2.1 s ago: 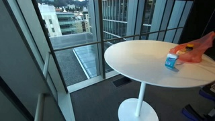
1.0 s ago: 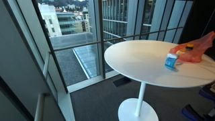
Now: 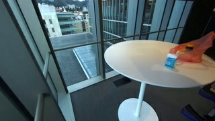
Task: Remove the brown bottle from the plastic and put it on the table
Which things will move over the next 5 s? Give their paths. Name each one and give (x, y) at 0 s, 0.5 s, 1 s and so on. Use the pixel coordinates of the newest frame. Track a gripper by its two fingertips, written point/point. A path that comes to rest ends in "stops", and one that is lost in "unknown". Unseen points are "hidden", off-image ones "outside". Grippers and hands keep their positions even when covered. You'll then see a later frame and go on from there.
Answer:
gripper: outside/(213, 17) outside/(209, 25) outside/(208, 26) (210, 32)/(201, 34) (203, 40)/(195, 42) (202, 46)/(194, 48) (200, 47)/(192, 49) (198, 47)/(190, 48) (194, 47)/(185, 48) (193, 47)/(184, 49) (191, 49)/(184, 50)

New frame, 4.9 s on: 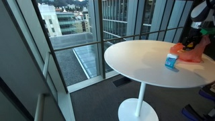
brown bottle with yellow cap and label: (188, 51) (188, 49) (190, 46) (192, 44) (189, 42) (186, 43) (186, 48) (186, 53) (186, 54) (183, 54) (179, 55)
gripper: (192, 49)/(184, 50) (190, 47)/(185, 48) (195, 45)/(189, 45) (197, 42)/(192, 43) (194, 39)/(189, 40) (191, 40)/(187, 41) (192, 46)/(189, 47) (190, 51)/(187, 52) (190, 51)/(187, 53) (188, 52)/(184, 53) (182, 52)/(179, 53)

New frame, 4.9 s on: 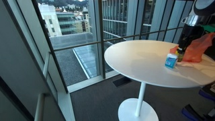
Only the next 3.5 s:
brown bottle with yellow cap and label: (179, 54) (175, 55) (174, 56) (173, 57) stops
blue and white gum container: (171, 61) (171, 61) (171, 61) (171, 61) (169, 63) (163, 68) stops
gripper: (183, 52)/(180, 53) (180, 51)/(176, 53) (178, 53)/(175, 54) (176, 53)/(173, 55) (174, 54)/(171, 56) (176, 54)/(171, 56) (176, 53)/(171, 56) (181, 49)/(176, 52)

